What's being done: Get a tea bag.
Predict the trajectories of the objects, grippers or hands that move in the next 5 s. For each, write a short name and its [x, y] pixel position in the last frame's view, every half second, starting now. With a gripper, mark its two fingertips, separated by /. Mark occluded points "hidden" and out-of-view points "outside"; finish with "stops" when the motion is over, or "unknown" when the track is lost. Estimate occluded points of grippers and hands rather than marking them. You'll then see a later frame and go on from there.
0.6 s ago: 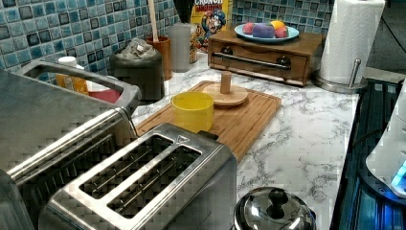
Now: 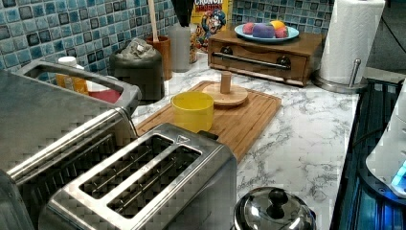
translucent tea bag: [140, 46] [140, 46] [140, 46] [140, 46] [140, 46] [140, 46] [141, 47] [141, 48] [136, 41] [137, 29] [157, 25]
black robot gripper: [183, 26]/[187, 26] [169, 24]/[179, 24] [155, 23]/[172, 22] [139, 25]/[168, 23] [131, 40]/[161, 38] [132, 51]/[161, 49] [136, 49]/[158, 47] [144, 47]/[150, 46] [136, 40]/[139, 40] [136, 25]/[140, 25] [155, 18]/[159, 18]

